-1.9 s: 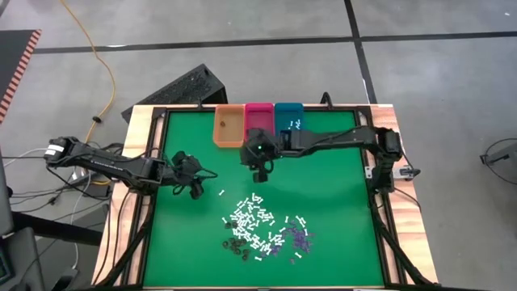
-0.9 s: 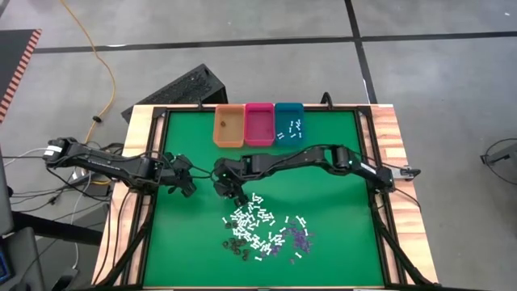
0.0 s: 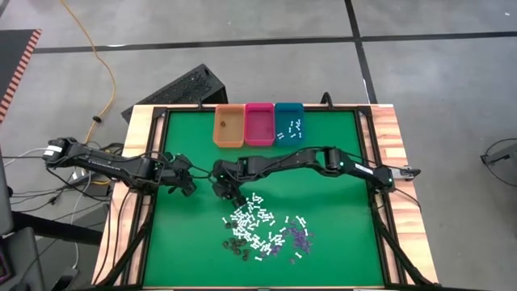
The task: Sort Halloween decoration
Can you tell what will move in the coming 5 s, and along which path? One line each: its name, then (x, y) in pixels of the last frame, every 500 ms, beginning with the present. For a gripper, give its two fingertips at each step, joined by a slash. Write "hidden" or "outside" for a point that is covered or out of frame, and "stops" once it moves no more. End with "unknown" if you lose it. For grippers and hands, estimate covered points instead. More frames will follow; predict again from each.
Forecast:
small white toy bone: hidden hidden (221, 193) (232, 183) (245, 170) hidden (290, 121) hidden (290, 122) stops
robot's right gripper: (222, 196)/(218, 189) (226, 194)/(224, 190) (227, 193)/(227, 192) (237, 186)/(237, 186) (262, 145)/(262, 145) (286, 114)/(286, 113) (291, 117)/(294, 113) (272, 154)/(272, 147) (258, 188)/(258, 182) (255, 196)/(254, 189) (257, 197)/(258, 190)

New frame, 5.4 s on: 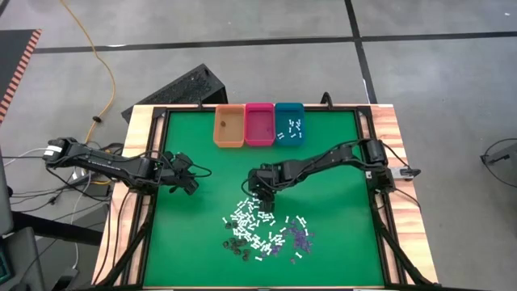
robot's right gripper: (258, 197)/(258, 190) (256, 199)/(257, 192) (262, 198)/(263, 191) (263, 191)/(265, 185) (265, 196)/(264, 189) (266, 197)/(265, 190) (267, 195)/(266, 189) (268, 194)/(267, 190) (269, 192)/(269, 191) (275, 171)/(275, 170) (288, 128)/(289, 126)

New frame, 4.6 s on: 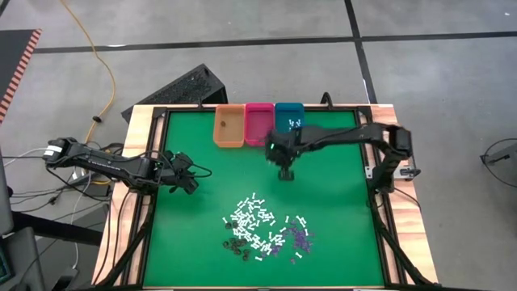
small white toy bone: (262, 201) (262, 201) (262, 201) (262, 201) hidden hidden hidden hidden hidden hidden (285, 132)
robot's right gripper: (277, 160)/(277, 160) (291, 126)/(292, 124) (284, 134)/(287, 128) (263, 184)/(263, 177) (264, 206)/(263, 200) (264, 205)/(263, 199) (263, 202)/(263, 202) (266, 199)/(266, 199) (277, 156)/(277, 156) (291, 122)/(292, 121) (286, 131)/(288, 125)

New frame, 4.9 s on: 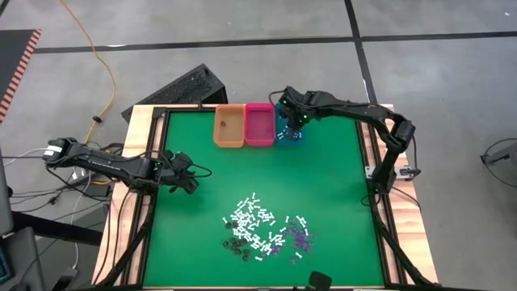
small white toy bone: (254, 196) (254, 196) hidden hidden hidden (276, 181) hidden hidden hidden hidden hidden
robot's right gripper: (289, 126)/(292, 121) (265, 165)/(265, 159) (253, 193)/(251, 188) (252, 197)/(249, 191) (253, 199)/(250, 194) (254, 184)/(256, 178) (288, 181)/(292, 177) (294, 182)/(298, 177) (297, 171)/(301, 168) (291, 172)/(296, 169) (289, 172)/(295, 168)

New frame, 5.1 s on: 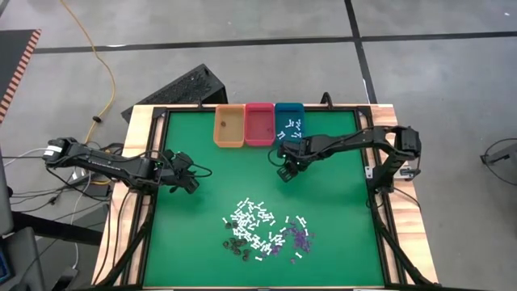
robot's right gripper: (289, 172)/(295, 167) (288, 176)/(294, 172) (293, 177)/(295, 175) (292, 175)/(293, 175) (284, 144)/(284, 144) (288, 123)/(291, 120) (288, 138)/(293, 133) (302, 202)/(306, 195) (301, 221)/(305, 214) (297, 223)/(302, 217) (300, 221)/(302, 219)

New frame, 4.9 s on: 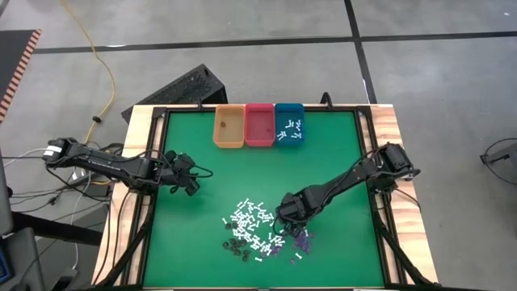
robot's right gripper: (299, 222)/(302, 218) (300, 218)/(300, 217) (292, 181)/(292, 181) (289, 126)/(290, 126) (288, 118)/(293, 115) (301, 152)/(307, 147) (306, 208)/(312, 203) (298, 221)/(305, 218) (298, 217)/(305, 215) (299, 219)/(305, 215) (306, 219)/(313, 217)

